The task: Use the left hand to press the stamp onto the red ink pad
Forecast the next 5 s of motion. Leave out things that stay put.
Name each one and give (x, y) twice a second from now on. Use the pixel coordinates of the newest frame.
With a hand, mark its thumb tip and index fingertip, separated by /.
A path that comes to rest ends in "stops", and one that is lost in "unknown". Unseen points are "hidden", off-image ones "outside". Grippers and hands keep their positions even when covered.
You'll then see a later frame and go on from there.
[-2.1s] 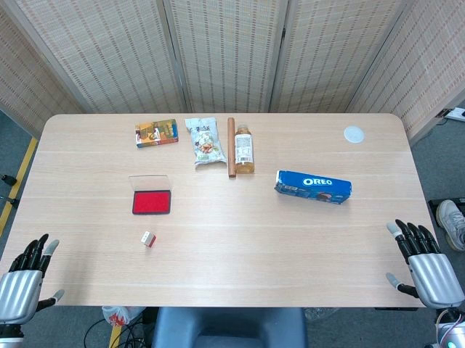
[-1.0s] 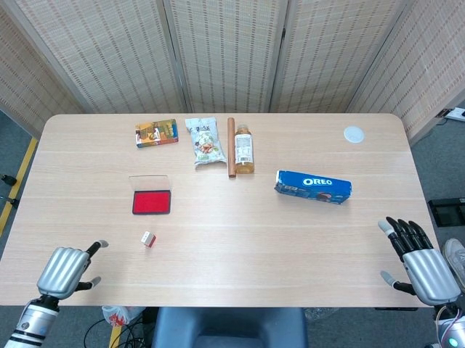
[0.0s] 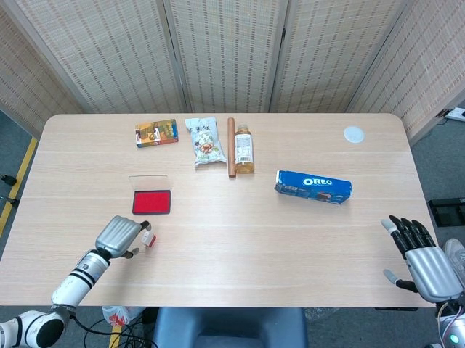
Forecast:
small white and red stamp: (148, 239) (148, 239) (148, 239) (148, 239) (148, 241) (150, 236) (147, 218) (148, 203) stops
left robot hand: (138, 250)/(150, 229) (139, 246)/(150, 225) (140, 247)/(149, 228) (142, 247)/(151, 231) (144, 247)/(152, 233) (145, 242)/(153, 228) (142, 225)/(149, 210) (145, 211)/(152, 195) (147, 208)/(154, 193) stops
right robot hand: (385, 271)/(383, 221) (389, 268)/(388, 217) (388, 269)/(387, 218) (390, 269)/(389, 218) (391, 269)/(390, 218) (390, 268)/(389, 217) (392, 263)/(393, 213) (396, 258)/(398, 207) (397, 256)/(400, 206) stops

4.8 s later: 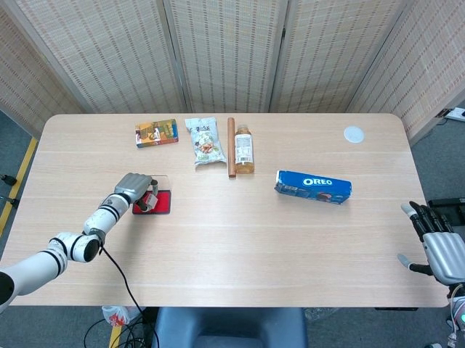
small white and red stamp: (151, 202) (151, 202) (155, 207) (151, 211) (146, 216) (144, 220) (143, 223) (142, 223) stops
left robot hand: (148, 209)/(155, 194) (149, 210)/(155, 195) (152, 214)/(159, 199) (147, 219)/(154, 203) (142, 224)/(149, 209) (139, 227)/(145, 212) (138, 229)/(145, 215) (138, 230)/(144, 215) (135, 232)/(146, 207) (116, 232)/(120, 188) (82, 252)/(77, 203)
right robot hand: (399, 255)/(403, 205) (399, 255)/(403, 205) (398, 257)/(401, 207) (396, 261)/(399, 210) (397, 264)/(399, 212) (395, 265)/(395, 214) (395, 266)/(395, 215) (394, 264)/(395, 213) (393, 265)/(394, 214) (396, 265)/(397, 214) (395, 261)/(398, 211)

